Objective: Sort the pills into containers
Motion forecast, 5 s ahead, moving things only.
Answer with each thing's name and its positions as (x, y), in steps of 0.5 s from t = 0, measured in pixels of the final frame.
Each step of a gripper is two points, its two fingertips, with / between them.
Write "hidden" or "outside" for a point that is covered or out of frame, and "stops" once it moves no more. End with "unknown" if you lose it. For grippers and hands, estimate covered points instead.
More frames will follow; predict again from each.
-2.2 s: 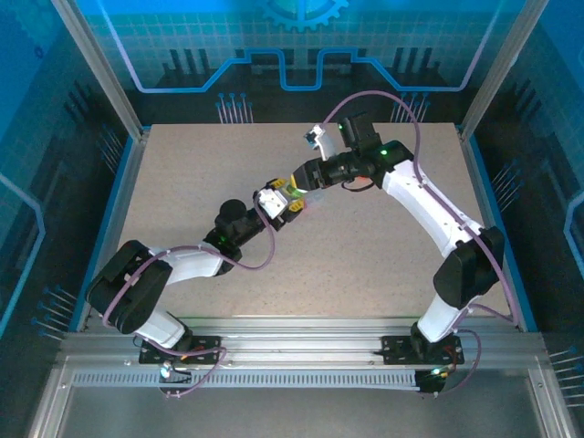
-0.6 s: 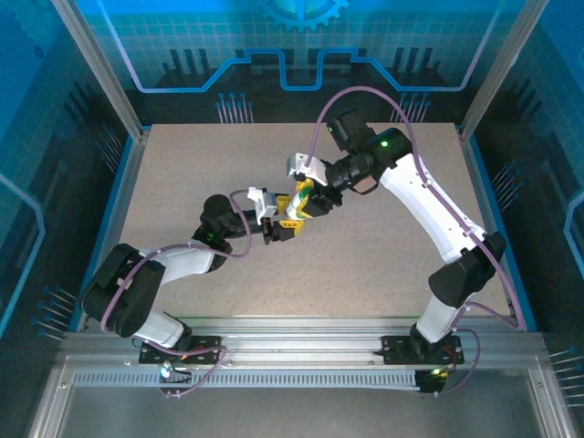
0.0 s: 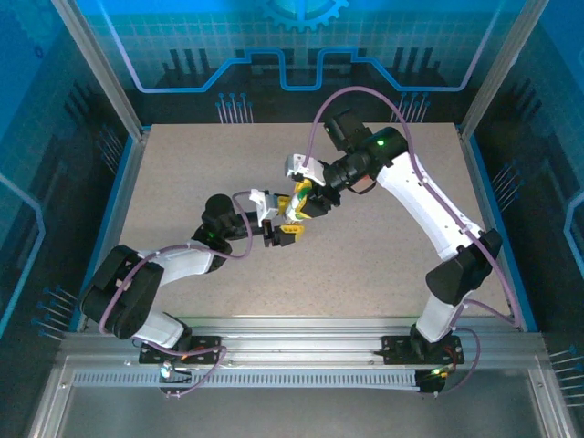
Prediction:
white pill bottle with green cap: (297, 205) (296, 206) (295, 199) (294, 192) (293, 189) (293, 188) (292, 187) (292, 187) (291, 188) (294, 189) (300, 190)
robot's left gripper: (300, 208)/(304, 229) (301, 212)/(305, 232) (302, 215)/(305, 230) (297, 206)/(303, 221) (288, 193)/(299, 205) (289, 192)/(300, 203) (290, 195)/(300, 205) (290, 195)/(300, 205) (291, 196)/(301, 207) (295, 196)/(305, 207) (298, 201)/(307, 212)
robot's right gripper: (298, 211)/(297, 197) (296, 212)/(295, 197) (296, 213)/(295, 199) (316, 193)/(321, 170) (310, 161)/(325, 154) (289, 168)/(304, 164) (283, 171)/(298, 167) (284, 175)/(298, 170) (287, 174)/(296, 171) (288, 177)/(296, 171) (303, 171)/(304, 171)

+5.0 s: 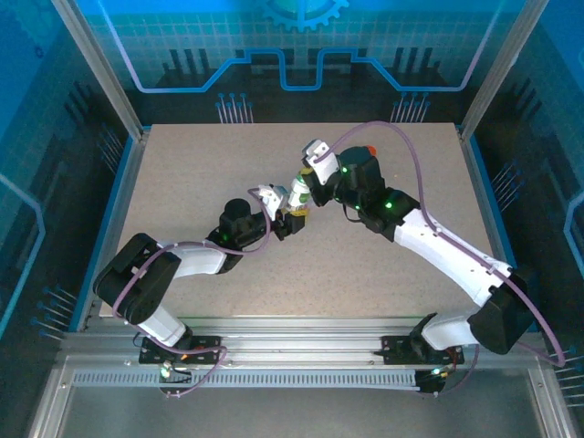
white pill bottle with green cap: (300, 190) (301, 189) (301, 189) (301, 189) (302, 190) (305, 192) (308, 196) (309, 199) stops
robot's left gripper: (298, 201)/(307, 212) (301, 200)/(309, 211) (301, 200)/(310, 211) (301, 200)/(310, 212) (303, 202)/(311, 214) (306, 202)/(314, 214) (307, 208)/(314, 220) stops
robot's right gripper: (305, 170)/(305, 170) (310, 165)/(325, 157) (296, 175)/(313, 171) (298, 175)/(304, 174) (297, 180)/(304, 176) (298, 180)/(307, 174) (317, 172)/(317, 171) (317, 165)/(333, 163) (307, 177)/(321, 176) (303, 185)/(316, 184) (307, 183)/(314, 183)

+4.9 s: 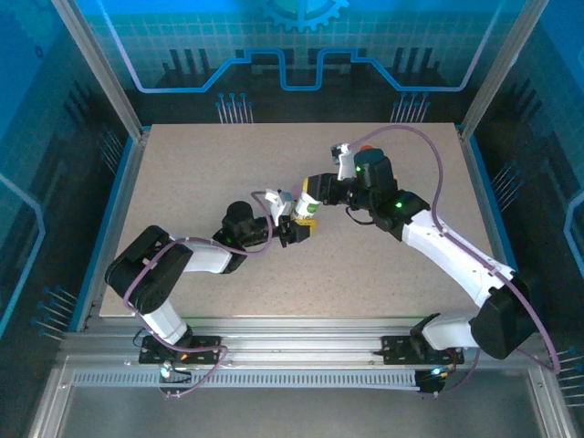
robot's right gripper: (307, 183)/(314, 183) (304, 186)/(313, 184) (311, 185)/(321, 181) (325, 178)/(339, 175) (319, 180)/(332, 185) (313, 180)/(324, 186) (312, 182)/(323, 186) (313, 183)/(323, 186) (313, 184)/(322, 187) (315, 188)/(316, 188) (310, 189)/(325, 190)

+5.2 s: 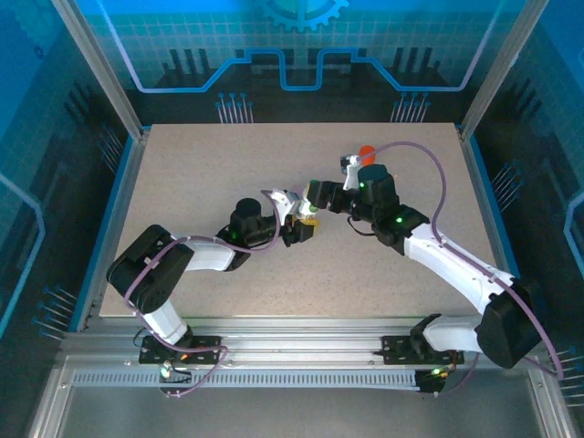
white pill bottle with green cap: (310, 199) (310, 199) (310, 200) (311, 202) (315, 203) (321, 212) (320, 209) (312, 200) (308, 196) stops
robot's left gripper: (311, 212)/(318, 223) (312, 210)/(319, 222) (311, 212)/(318, 223) (313, 215)/(319, 226) (316, 215)/(323, 226) (316, 224)/(322, 235) (318, 220)/(323, 232) (312, 209)/(316, 222) stops
robot's right gripper: (309, 188)/(325, 189) (308, 183)/(321, 184) (313, 184)/(317, 184) (312, 186)/(318, 185) (315, 188)/(322, 185) (338, 185)/(338, 185) (335, 177)/(350, 172) (331, 166)/(345, 165) (307, 174)/(327, 172) (304, 178)/(322, 176) (307, 177)/(315, 177)

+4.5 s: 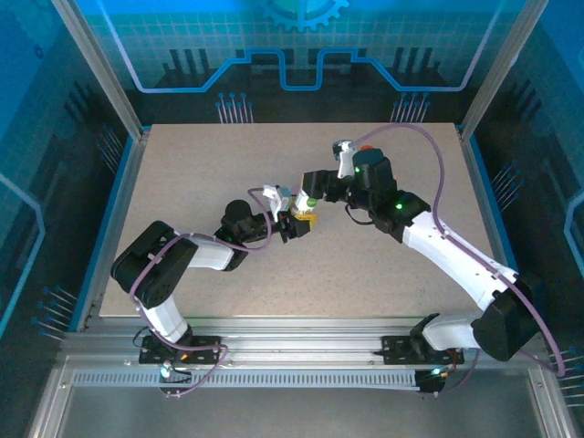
robot's left gripper: (310, 205)/(315, 217) (309, 206)/(315, 219) (307, 208)/(313, 221) (309, 210)/(315, 222) (308, 212)/(315, 224) (310, 204)/(317, 216) (310, 203)/(317, 214) (311, 204)/(318, 215) (312, 207)/(319, 218) (315, 214)/(321, 224) (317, 216)/(321, 228)
robot's right gripper: (304, 178)/(322, 176) (306, 177)/(315, 177) (307, 178)/(315, 179) (309, 180)/(318, 179) (327, 179)/(327, 179) (315, 176)/(334, 174) (307, 180)/(326, 180) (311, 179)/(322, 179) (309, 180)/(320, 178) (311, 183)/(321, 176) (327, 178)/(328, 178)

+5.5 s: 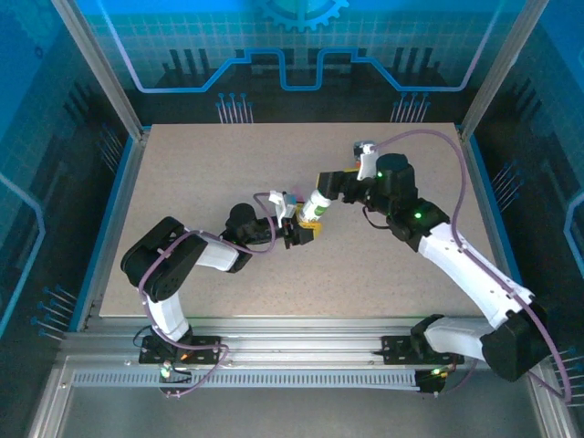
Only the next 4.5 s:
white pill bottle with green cap: (316, 205) (313, 202) (313, 199) (313, 199) (314, 200) (314, 199) (311, 194) (312, 193) (314, 195) (315, 198)
robot's left gripper: (316, 213)/(320, 226) (314, 210)/(319, 223) (313, 209)/(319, 221) (312, 199)/(322, 222) (316, 206)/(322, 219) (316, 204)/(322, 217) (313, 201)/(320, 213) (313, 201)/(320, 213) (312, 204)/(319, 215) (314, 207)/(320, 219)
robot's right gripper: (320, 176)/(342, 173) (308, 187)/(327, 187) (311, 189)/(321, 188) (308, 194)/(319, 192) (309, 192)/(321, 191) (308, 192)/(326, 189) (313, 180)/(334, 177) (310, 178)/(325, 178) (311, 179)/(319, 181) (314, 184)/(323, 184)

